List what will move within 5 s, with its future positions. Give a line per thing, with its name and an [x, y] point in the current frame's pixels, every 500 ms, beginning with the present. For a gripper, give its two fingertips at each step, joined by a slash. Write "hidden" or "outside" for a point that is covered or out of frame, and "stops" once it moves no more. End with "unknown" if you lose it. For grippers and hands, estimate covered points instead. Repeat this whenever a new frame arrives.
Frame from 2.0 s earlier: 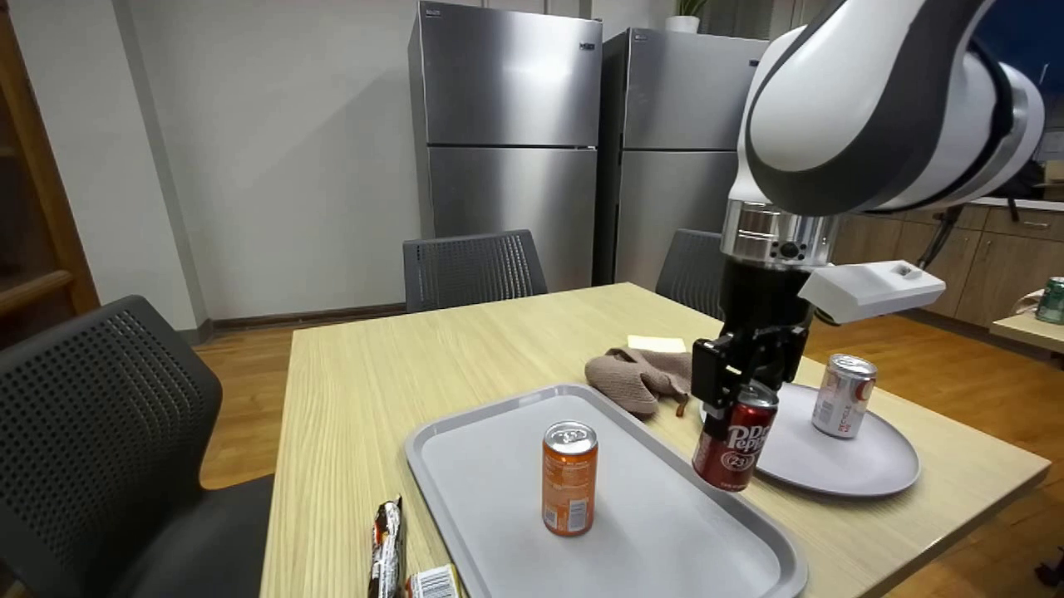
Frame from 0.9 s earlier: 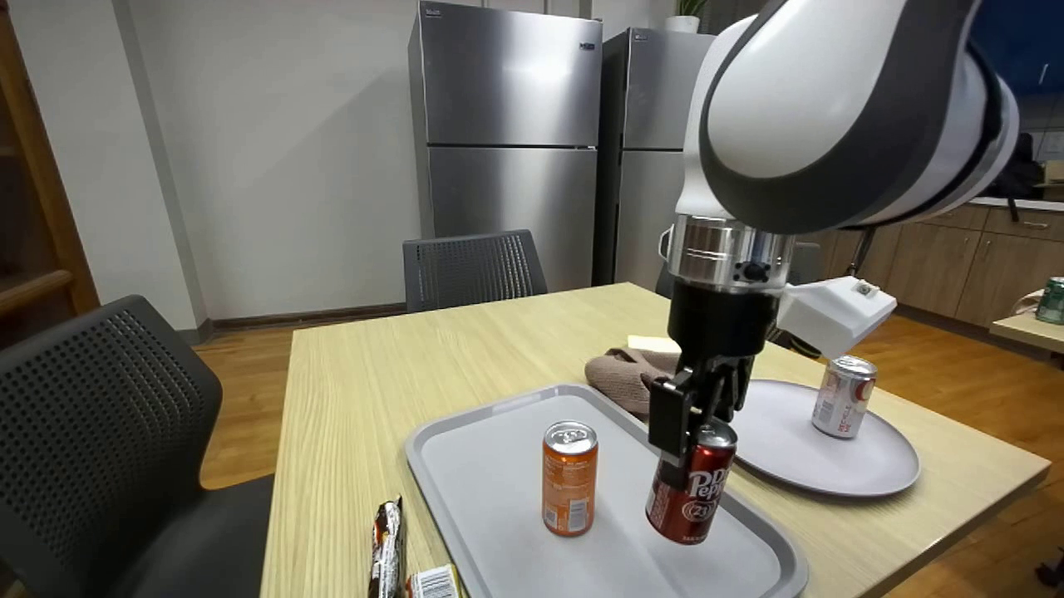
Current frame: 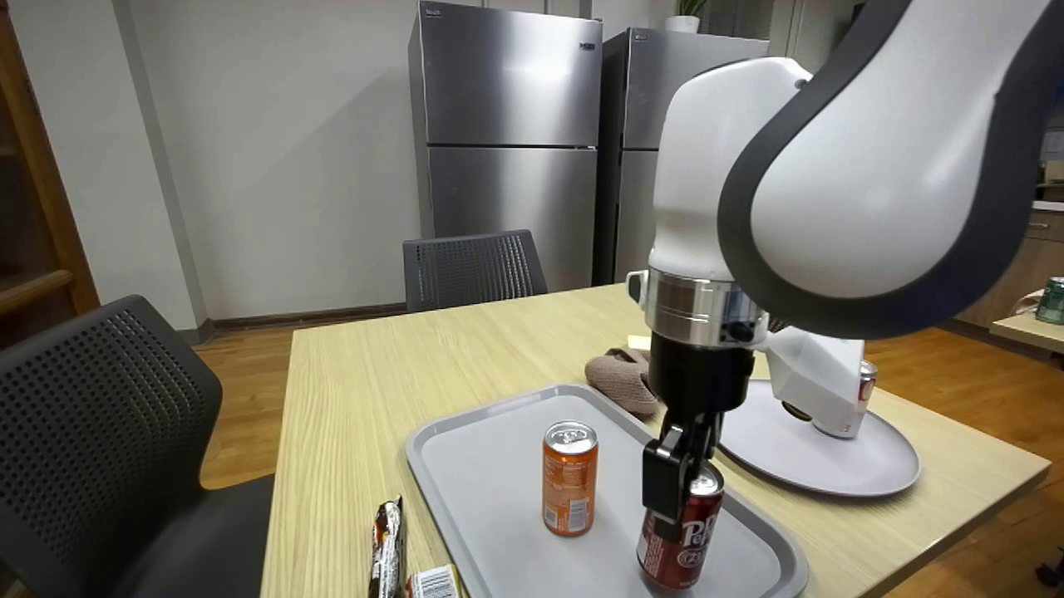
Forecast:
gripper: [687, 491]/[670, 533] [685, 498]/[669, 542] [687, 499]/[672, 543] [693, 475]/[665, 535] [700, 457]/[664, 505] [690, 420]/[651, 460] [723, 387]/[672, 411] [782, 360]/[719, 368] [832, 352]/[762, 354] [866, 355]/[794, 353] [869, 361]/[798, 357]

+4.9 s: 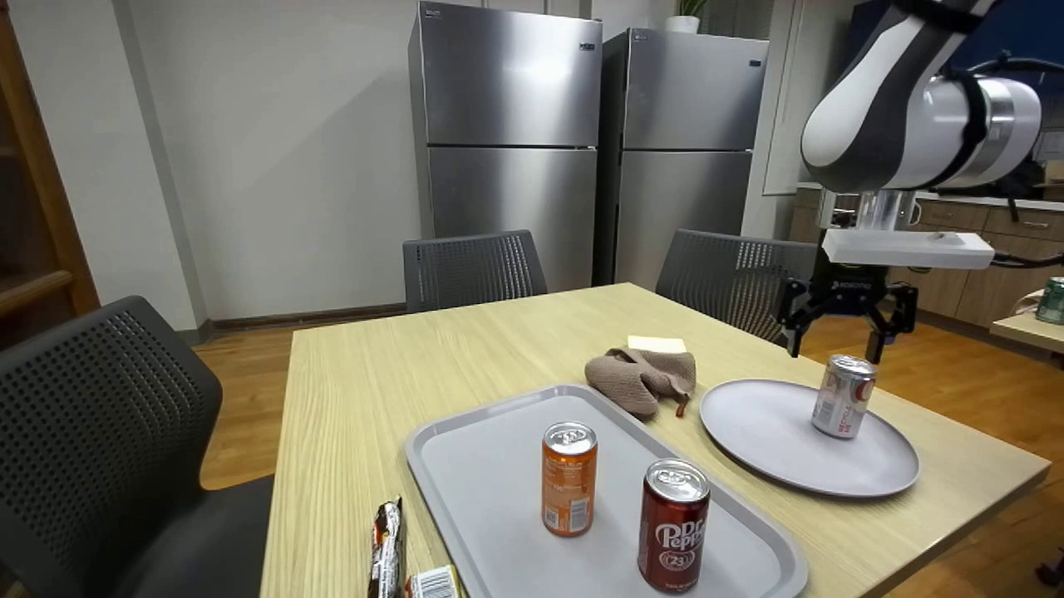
silver Diet Coke can: [843, 397] [843, 397] [843, 397] [843, 397] [843, 397] [846, 397] [836, 394] [788, 373] [737, 373] [688, 384] [652, 400]
gripper: [869, 360]/[797, 356] [874, 362]/[803, 357] [888, 364]/[816, 359] [896, 375]/[823, 370] [892, 383]/[822, 379] [877, 387]/[829, 384] [866, 384]/[820, 383] [817, 363]/[775, 364] [761, 357]/[721, 360] [714, 370]/[673, 376] [672, 384]/[629, 392]

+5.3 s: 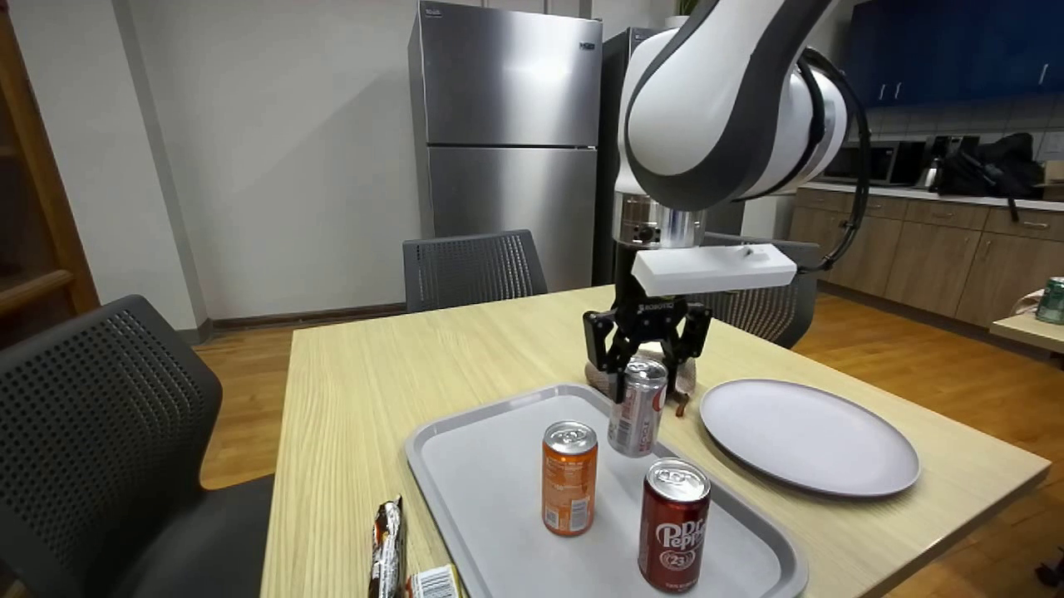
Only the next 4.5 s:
silver Diet Coke can: [637, 409] [634, 427] [636, 432] stops
gripper: [663, 389]/[619, 399] [659, 407]/[614, 418] [662, 413]/[617, 424] [671, 404]/[605, 420] [675, 391]/[610, 405] [678, 358]/[617, 373] [700, 336]/[648, 355] [731, 328]/[689, 348] [740, 326]/[700, 346] [740, 326]/[701, 346]

